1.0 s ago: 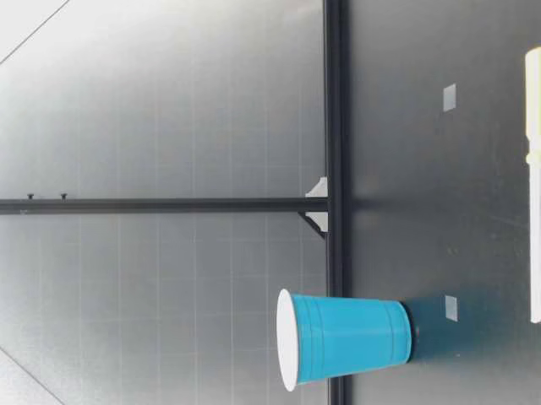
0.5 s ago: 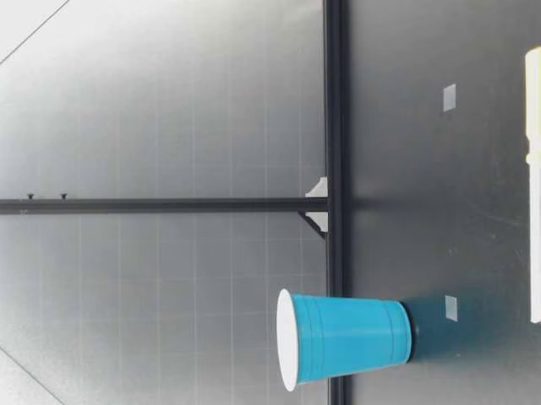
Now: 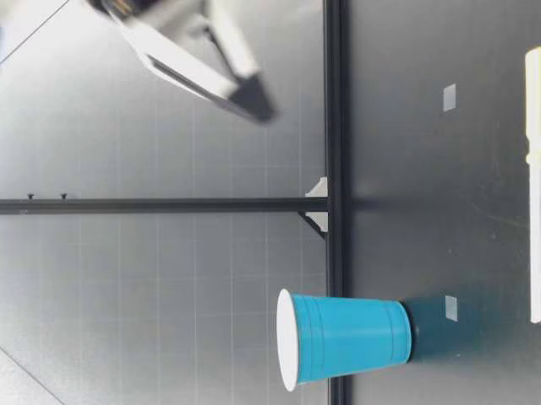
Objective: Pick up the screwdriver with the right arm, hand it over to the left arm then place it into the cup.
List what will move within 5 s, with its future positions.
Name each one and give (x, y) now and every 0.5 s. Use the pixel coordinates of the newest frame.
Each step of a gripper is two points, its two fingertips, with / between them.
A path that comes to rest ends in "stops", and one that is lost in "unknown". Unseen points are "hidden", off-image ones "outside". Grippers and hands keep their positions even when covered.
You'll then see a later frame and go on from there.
yellow-handled screwdriver: (535, 160) (535, 160) (535, 160) (535, 161) (533, 164) (448, 175) (249, 213) (150, 272) (148, 281) (149, 285) (171, 316)
robot's left gripper: outside outside outside outside outside outside (111, 380)/outside (99, 322)/(69, 347) (90, 302)/(74, 313) (83, 307)/(82, 307) (120, 336)/(119, 337)
robot's right gripper: (268, 115)/(264, 120) (451, 134)/(407, 141) (532, 149)/(474, 156) outside/(506, 141) (536, 141)/(525, 142) (439, 162)/(433, 162) (244, 202)/(247, 201) (166, 256)/(169, 254) (163, 268)/(167, 265) (164, 269)/(170, 264) (143, 252)/(171, 234)

